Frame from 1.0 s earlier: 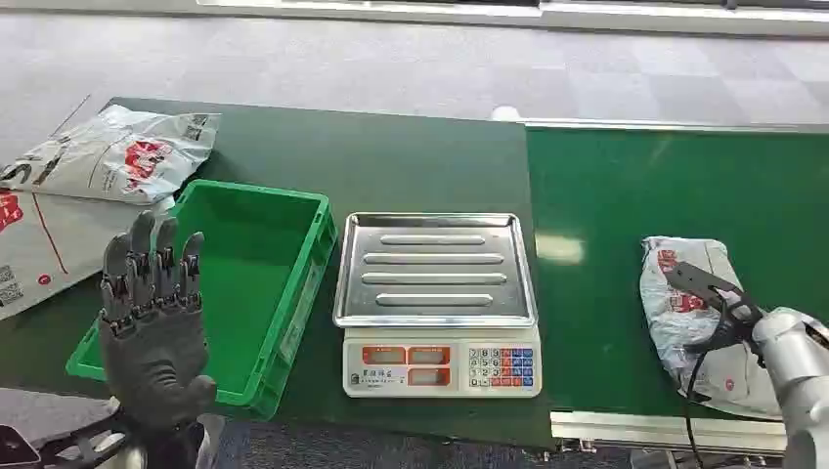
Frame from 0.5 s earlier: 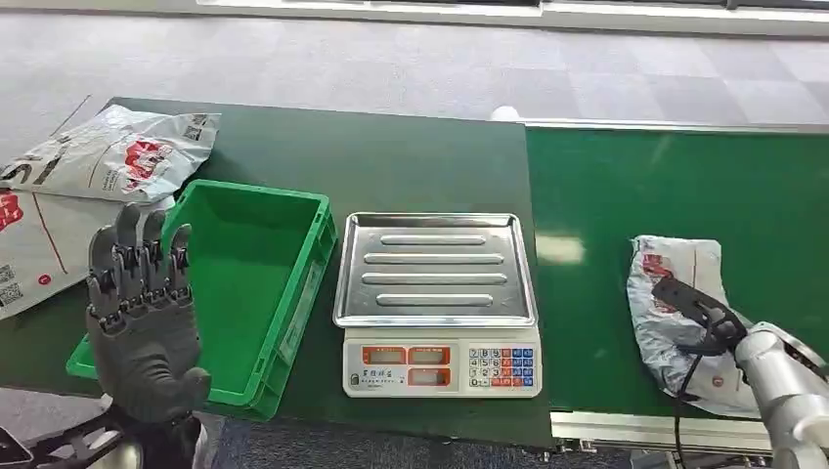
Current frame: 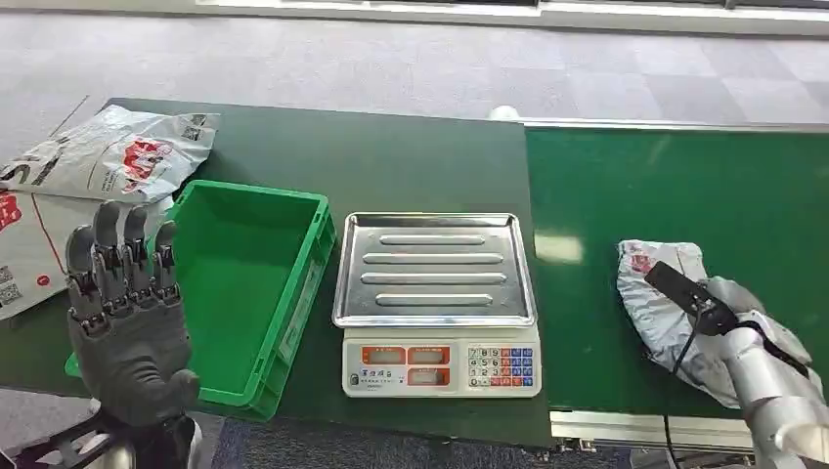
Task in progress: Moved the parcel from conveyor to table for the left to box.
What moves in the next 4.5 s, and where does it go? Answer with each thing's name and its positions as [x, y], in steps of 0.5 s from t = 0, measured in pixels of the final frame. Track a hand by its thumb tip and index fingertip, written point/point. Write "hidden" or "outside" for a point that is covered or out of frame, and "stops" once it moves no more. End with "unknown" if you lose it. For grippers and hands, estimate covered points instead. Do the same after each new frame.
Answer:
white plastic parcel with red print: [686, 323] [709, 189] [562, 186] [392, 255] [386, 275] [386, 275] [387, 277] [393, 286] [401, 273] [402, 209]
left robot hand: [192, 382]/[80, 229] [180, 386]/[65, 232] [195, 380]/[93, 222] [209, 364]/[115, 206] [219, 345]/[120, 194] [279, 264]/[189, 153] [342, 236]/[381, 173] [345, 258]/[370, 217] [347, 246]/[363, 220] [345, 203]/[361, 162]
right robot hand: [684, 317]/[703, 290] [695, 189]/[716, 160] [554, 183]/[561, 151] [393, 229]/[380, 178] [403, 211]/[402, 113] [504, 149]/[581, 9] [554, 182]/[629, 42] [580, 177]/[655, 52] [581, 186]/[654, 66] [593, 203]/[670, 87]

